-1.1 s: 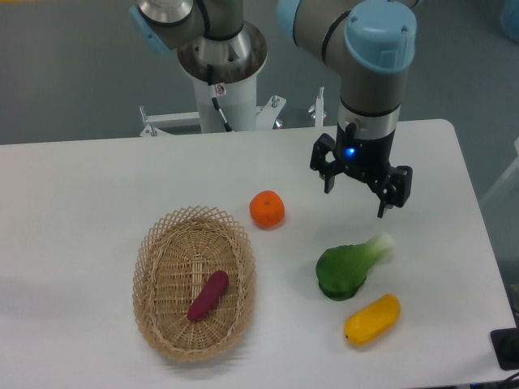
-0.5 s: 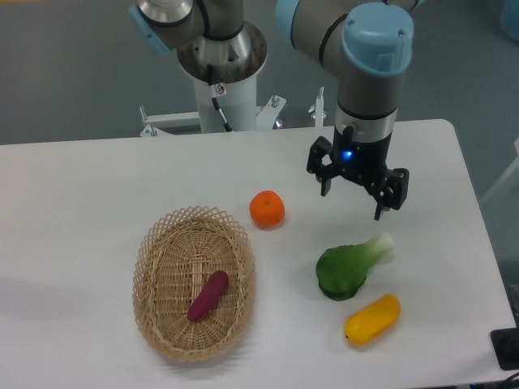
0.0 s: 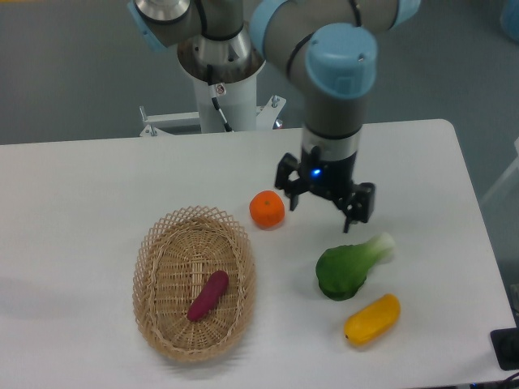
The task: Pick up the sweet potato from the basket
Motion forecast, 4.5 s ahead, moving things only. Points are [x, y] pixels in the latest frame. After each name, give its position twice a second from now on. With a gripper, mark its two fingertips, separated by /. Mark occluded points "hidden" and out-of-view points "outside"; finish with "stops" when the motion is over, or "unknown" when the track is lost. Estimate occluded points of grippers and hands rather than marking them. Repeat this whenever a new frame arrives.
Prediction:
purple sweet potato: [208, 296] [208, 296] [208, 296] [208, 296] [210, 296] [213, 295] [217, 295] [290, 260] [347, 222] [356, 211]
gripper: [348, 227]/[299, 206] [277, 252]/[230, 235] [242, 282]/[201, 263] [231, 288]/[193, 268] [228, 297]/[191, 277] [219, 294]/[207, 288] [225, 291]/[214, 286] [306, 257]/[293, 250] [369, 212]/[355, 205] [371, 209]/[358, 202]

